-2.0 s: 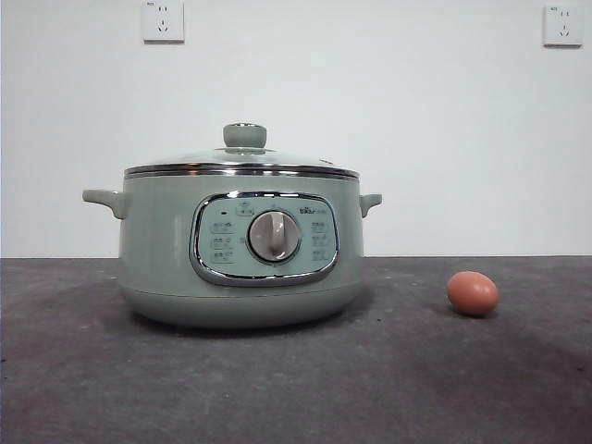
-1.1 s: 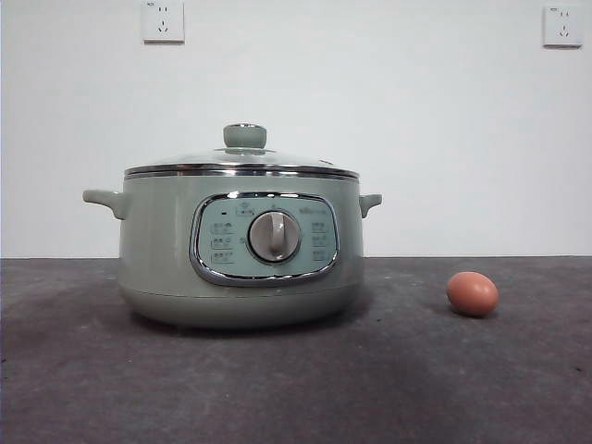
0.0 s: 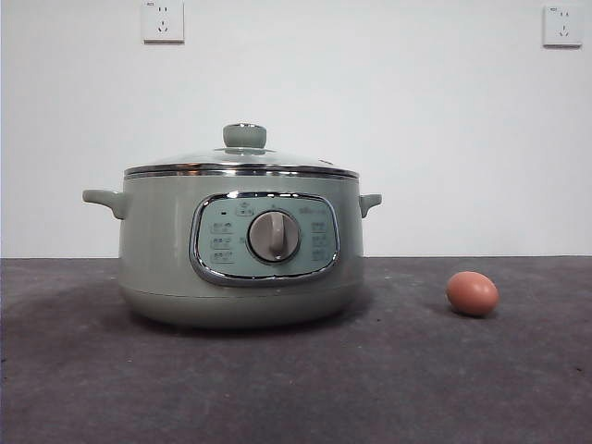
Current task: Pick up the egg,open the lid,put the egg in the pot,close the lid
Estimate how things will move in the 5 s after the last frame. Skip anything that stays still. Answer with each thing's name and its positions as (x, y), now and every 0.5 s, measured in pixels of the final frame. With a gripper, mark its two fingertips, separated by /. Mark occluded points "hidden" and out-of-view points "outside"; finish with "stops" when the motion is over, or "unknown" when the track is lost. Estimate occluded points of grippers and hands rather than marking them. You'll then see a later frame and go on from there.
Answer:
glass pot lid with knob: (241, 160) (241, 160) (241, 160) (241, 160) (241, 160) (241, 160) (235, 139) (134, 0) hidden hidden hidden
brown egg: (473, 293) (473, 293) (473, 293) (473, 293) (473, 293) (473, 293) (473, 293) (473, 293) (473, 293) (476, 293) (437, 232)
left gripper: outside outside (208, 104)/(265, 83) (214, 133)/(271, 116) (222, 147)/(271, 137) (228, 146)/(267, 141) (223, 125)/(264, 118) outside outside outside outside
right gripper: outside outside outside outside outside outside outside (496, 111)/(577, 142) (436, 256)/(514, 266) (444, 289)/(508, 291) (414, 236)/(456, 236)

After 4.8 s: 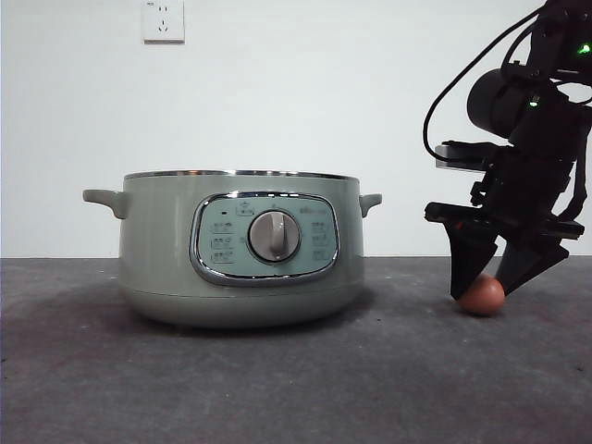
glass pot lid with knob: hidden hidden hidden hidden hidden (128, 2) (174, 59) (235, 138) (242, 158) stops
brown egg: (480, 293) (384, 157) (324, 71) hidden hidden hidden hidden hidden hidden hidden hidden
left gripper: outside outside outside outside outside outside outside (222, 117)/(261, 112) (229, 143)/(266, 139) (226, 146)/(267, 141) (226, 135)/(270, 126)
right gripper: (455, 299)/(500, 296) (363, 159)/(402, 163) (270, 119)/(305, 126) (214, 224)/(255, 226) (221, 165)/(278, 175) outside outside outside outside outside outside

